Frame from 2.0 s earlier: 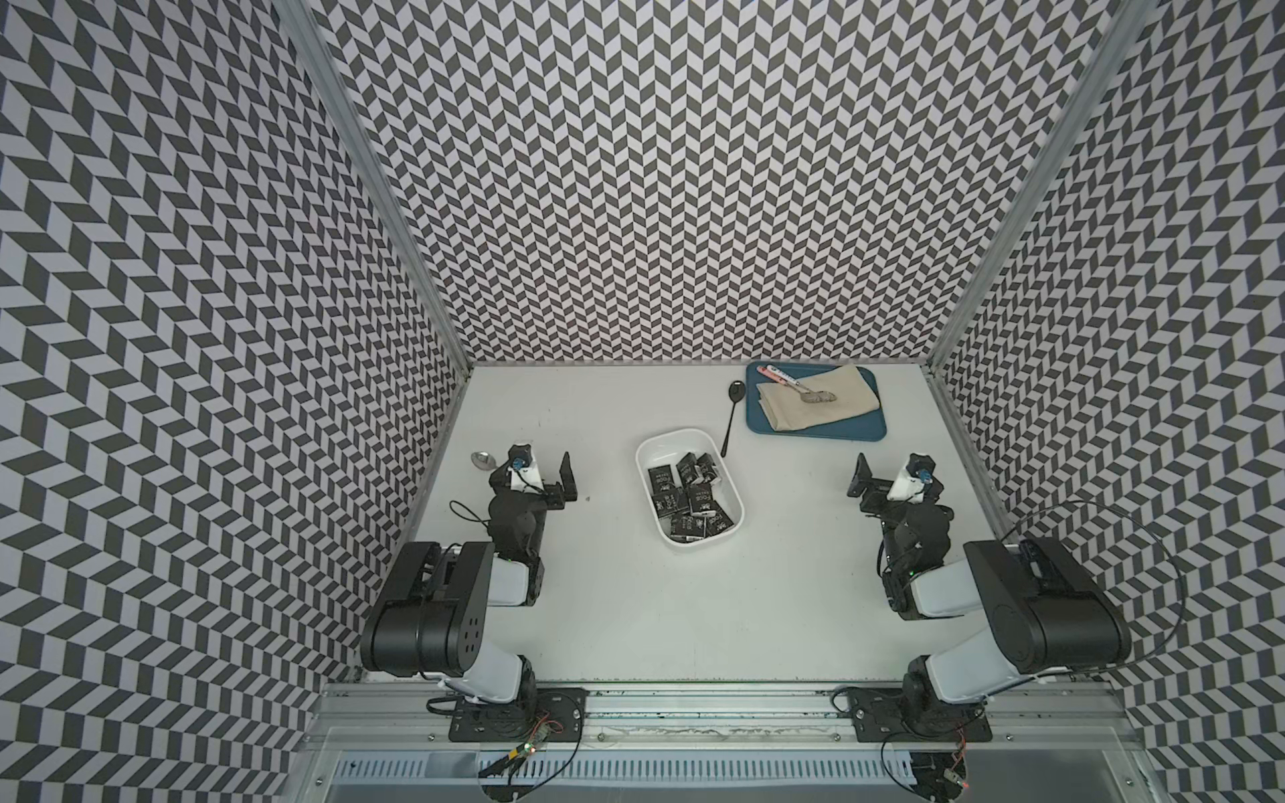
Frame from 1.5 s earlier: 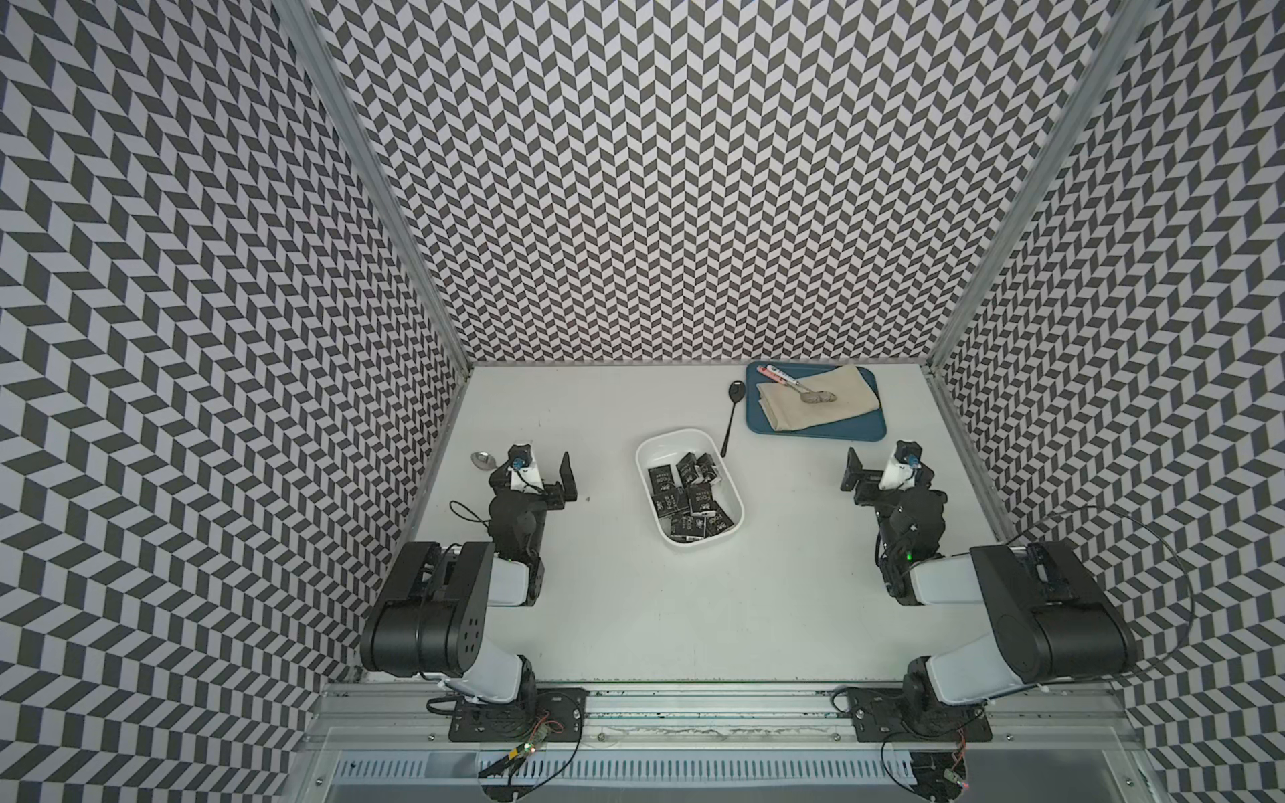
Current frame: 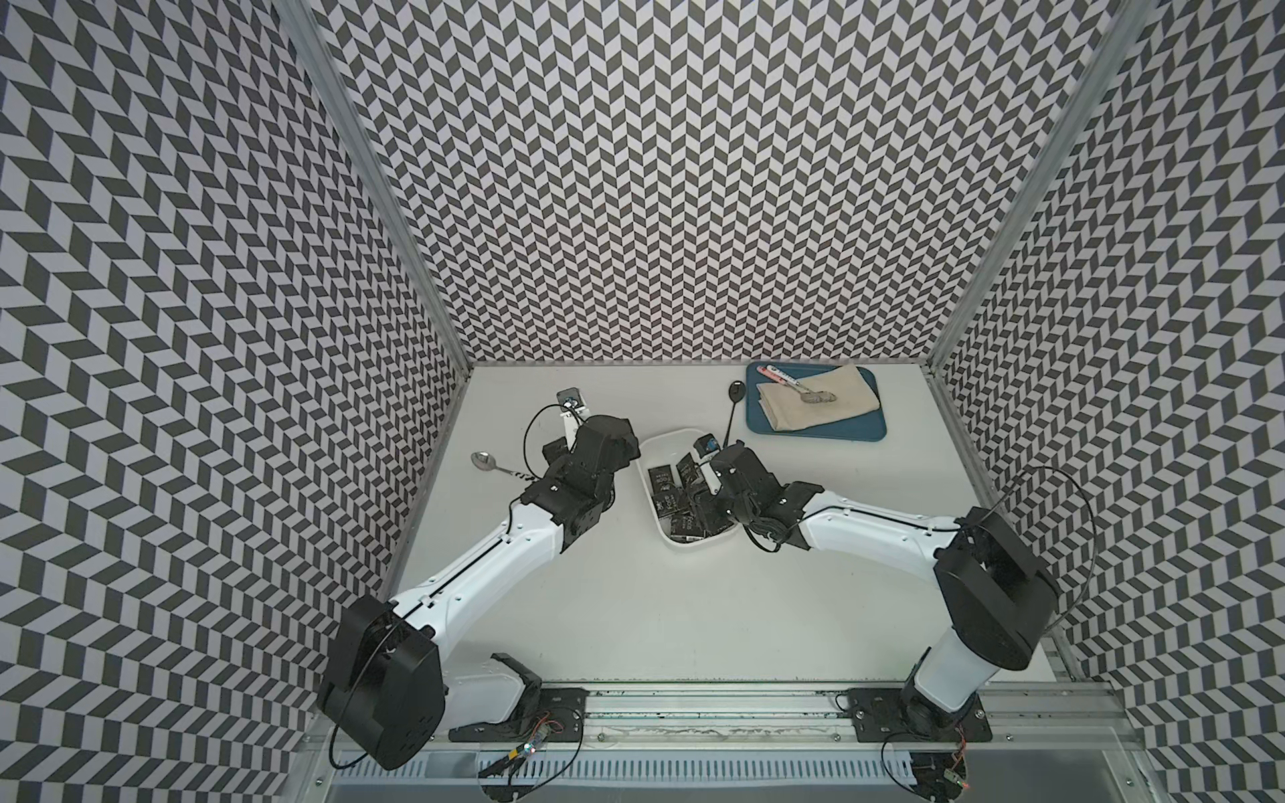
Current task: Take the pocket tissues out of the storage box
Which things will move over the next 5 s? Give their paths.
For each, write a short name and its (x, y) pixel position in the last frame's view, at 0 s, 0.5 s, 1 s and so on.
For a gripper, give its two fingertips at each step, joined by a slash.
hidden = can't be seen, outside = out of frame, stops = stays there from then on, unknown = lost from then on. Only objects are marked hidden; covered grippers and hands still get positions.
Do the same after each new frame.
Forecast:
black pocket tissue pack: (699, 496) (699, 496) (700, 496) (708, 491) (742, 466) (763, 459) (763, 477) (764, 483) (764, 482) (765, 482) hidden
robot's right gripper: (688, 501)/(712, 489) (699, 494)/(718, 487) (695, 499)/(711, 493) (697, 497)/(702, 496) (709, 466)/(711, 465) (772, 480)/(775, 480) (762, 478)/(779, 479) (756, 469)/(762, 469) (750, 480)/(759, 480) (729, 432)/(747, 429) (674, 469)/(694, 461)

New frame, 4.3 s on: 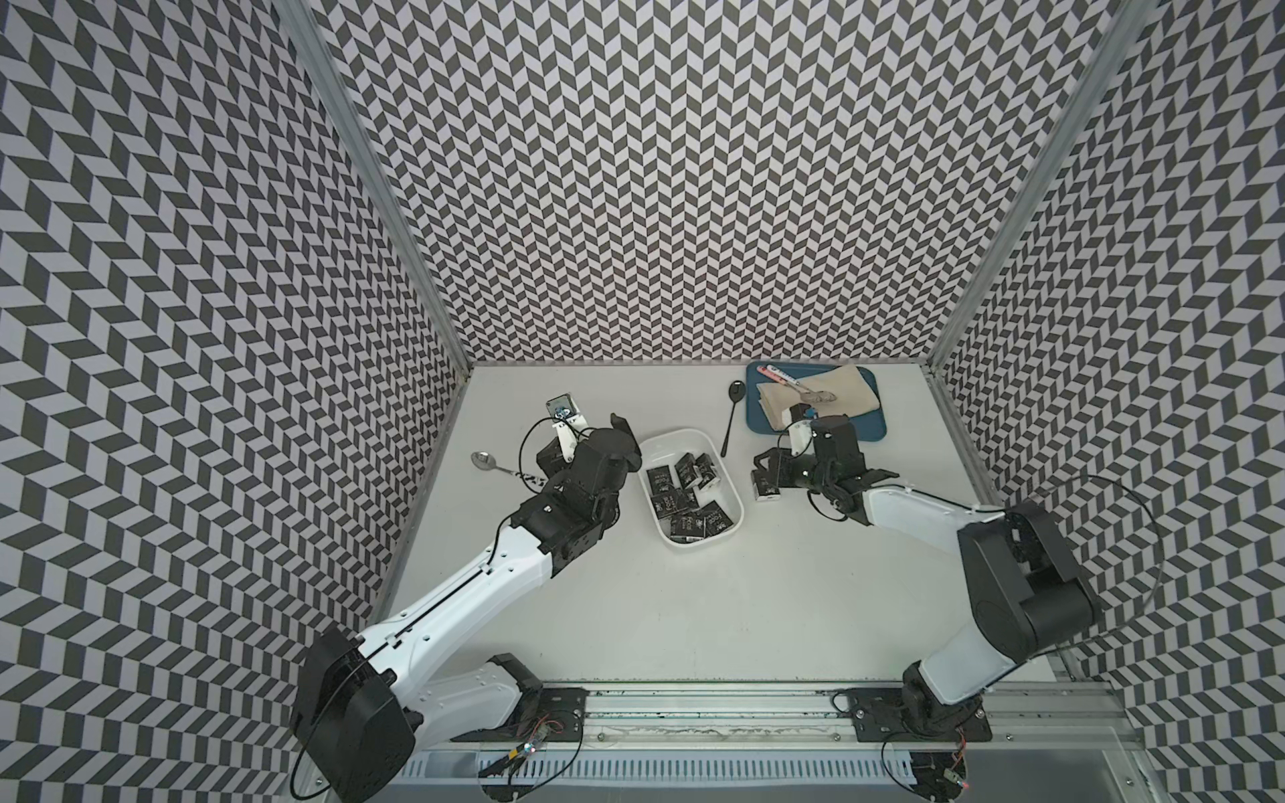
black pocket tissue pack: (687, 472) (687, 472) (687, 472) (685, 472) (726, 454) (791, 447) (792, 479) stops
robot's right gripper: (753, 461)/(767, 461) (682, 458)/(701, 451) (680, 472)/(701, 464) (687, 474)/(693, 472) (699, 441)/(705, 439) (801, 455)/(807, 455) (794, 487)/(802, 488) (794, 474)/(811, 476) (793, 484)/(809, 486) (789, 483)/(804, 484) (789, 472)/(806, 473)

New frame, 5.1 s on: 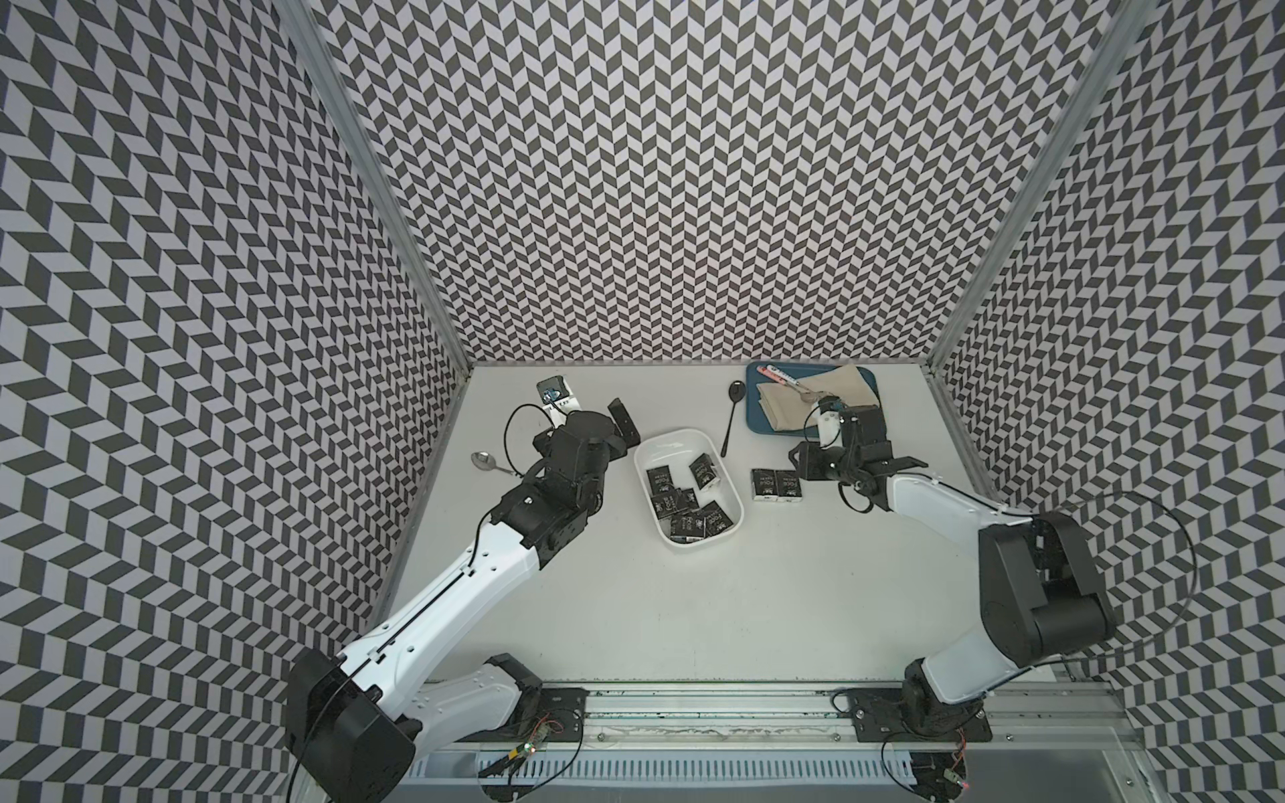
black pocket tissue pack: (683, 500) (683, 500) (683, 500) (683, 500) (681, 500) (680, 498) (679, 496) (679, 497) (680, 497) (681, 490) (712, 481)
robot's right gripper: (787, 455)/(805, 455) (691, 464)/(709, 455) (678, 496)/(696, 488) (674, 507)/(691, 499) (671, 502)/(681, 498) (673, 490)/(676, 488) (675, 473)/(688, 467) (672, 498)/(690, 490) (673, 496)/(679, 494) (677, 484)/(678, 483) (738, 464)/(739, 464)

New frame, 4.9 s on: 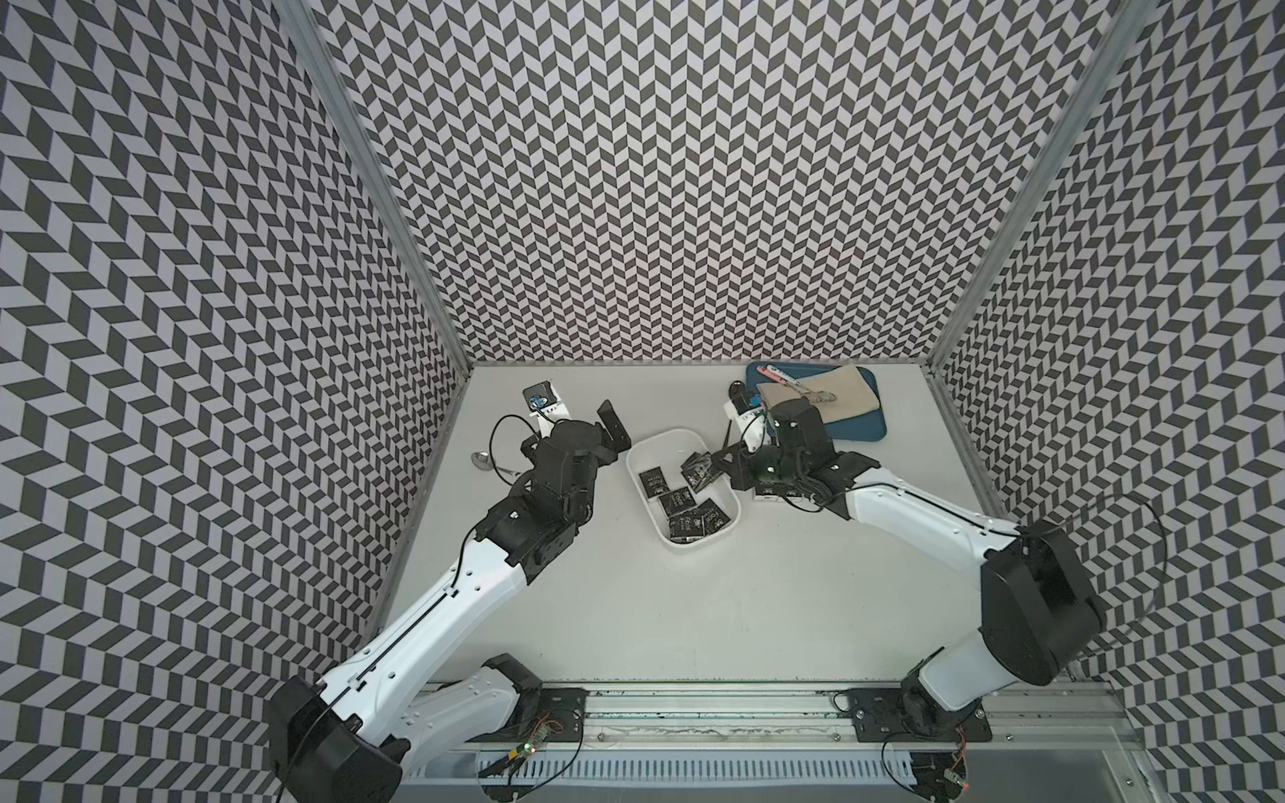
black pocket tissue pack: (697, 472) (775, 518) (792, 534) (799, 540) (798, 541) (795, 542) (793, 538) (785, 534) (785, 534) (811, 524) (825, 506)
robot's left gripper: (555, 425)/(609, 405) (563, 424)/(617, 405) (567, 423)/(620, 404) (582, 408)/(636, 393) stops
robot's right gripper: (713, 458)/(714, 458) (777, 504)/(779, 503) (779, 508)/(792, 507) (776, 527)/(797, 538) (789, 553)/(811, 568) (799, 537)/(818, 553) (794, 532)/(811, 546) (786, 527)/(800, 536) (786, 535)/(795, 541) (812, 526)/(820, 532) (832, 508)/(842, 513)

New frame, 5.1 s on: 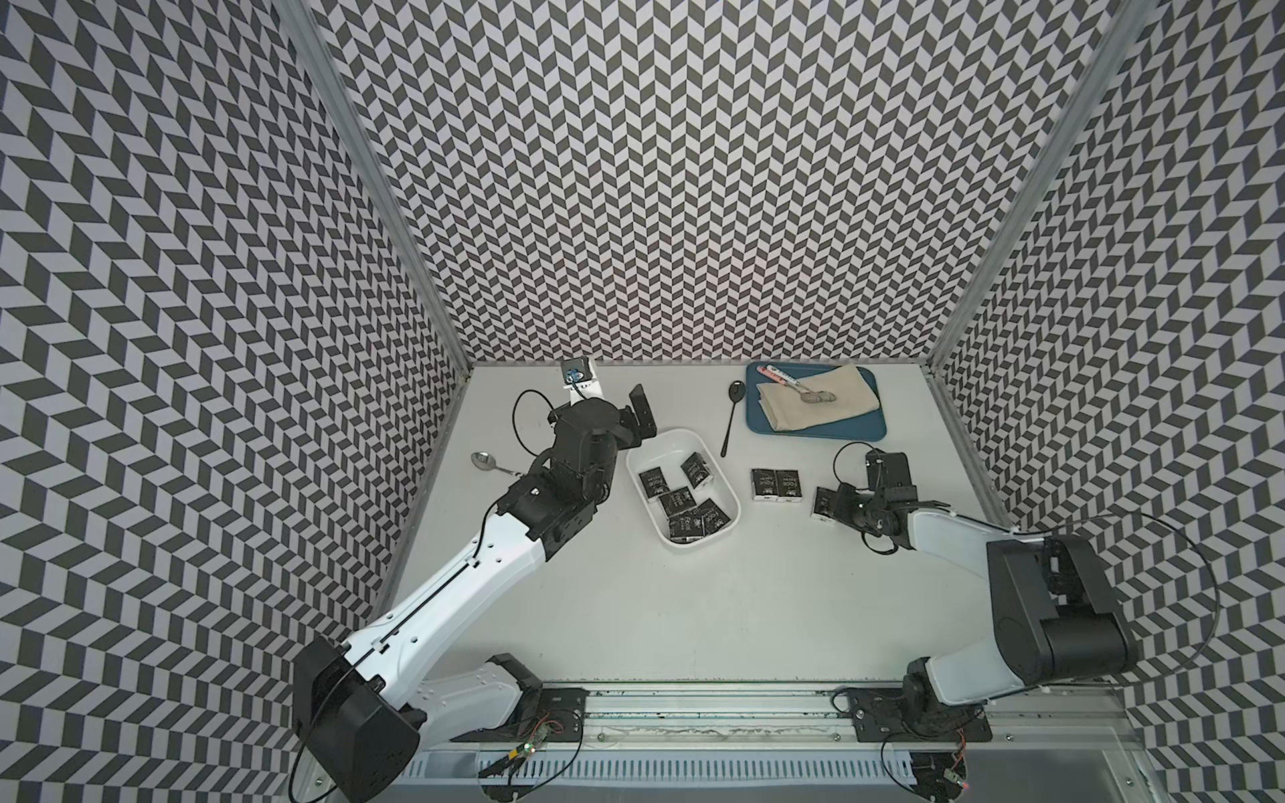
black pocket tissue pack: (827, 502) (818, 479) (814, 475) (817, 478) (815, 484) (809, 486) (809, 486) hidden hidden hidden hidden
robot's right gripper: (829, 503)/(840, 508) (818, 480)/(830, 482) (814, 474)/(828, 474) (817, 479)/(831, 478) (814, 486)/(826, 486) (809, 486)/(822, 485) (810, 468)/(827, 467) (712, 473)/(729, 466) (655, 477)/(672, 471) (649, 483)/(666, 477) (649, 483)/(656, 481)

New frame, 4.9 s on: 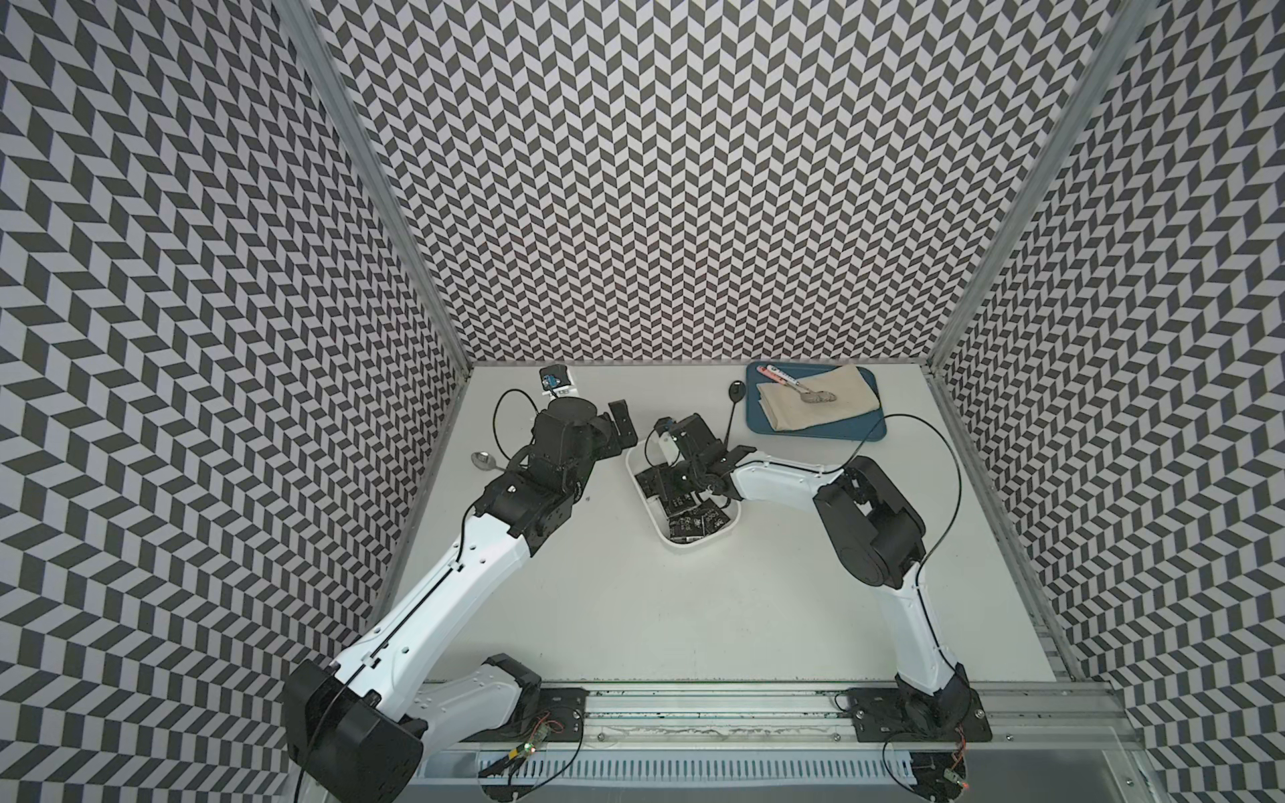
black pocket tissue pack: (649, 482) (653, 482) (751, 446) (827, 457) (851, 481) (851, 488) (849, 486) (839, 484) stops
robot's left gripper: (571, 419)/(625, 405) (569, 419)/(623, 405) (566, 417)/(620, 402) (580, 404)/(633, 391) (587, 400)/(639, 387) (597, 393)/(649, 381) stops
robot's right gripper: (648, 484)/(658, 481) (655, 481)/(659, 480) (720, 436)/(724, 435) (850, 461)/(854, 462) (853, 482)/(859, 483) (855, 482)/(876, 489) (855, 486)/(865, 489) (844, 482)/(854, 484) (837, 480)/(847, 482) (837, 477)/(849, 480) (789, 428)/(804, 428)

